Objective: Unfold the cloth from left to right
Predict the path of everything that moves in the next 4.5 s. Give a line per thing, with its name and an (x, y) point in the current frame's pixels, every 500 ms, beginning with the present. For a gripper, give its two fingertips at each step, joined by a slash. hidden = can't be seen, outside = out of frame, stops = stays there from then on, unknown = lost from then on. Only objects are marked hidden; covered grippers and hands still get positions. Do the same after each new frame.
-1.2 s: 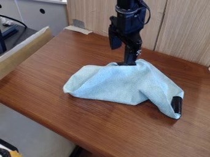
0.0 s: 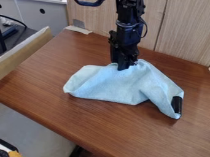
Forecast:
light blue cloth: (125, 85) (125, 85) (126, 83) (128, 83) (128, 88) (126, 93) (125, 101) (126, 105) (126, 107) (126, 108)
black robot gripper: (123, 69)/(115, 63) (121, 68)/(117, 65) (122, 64)/(119, 62) (125, 66)/(122, 63) (123, 85)/(121, 82) (124, 113)/(122, 110) (131, 134)/(129, 130) (137, 144)/(135, 138) (140, 149)/(135, 129) (150, 145)/(142, 115)

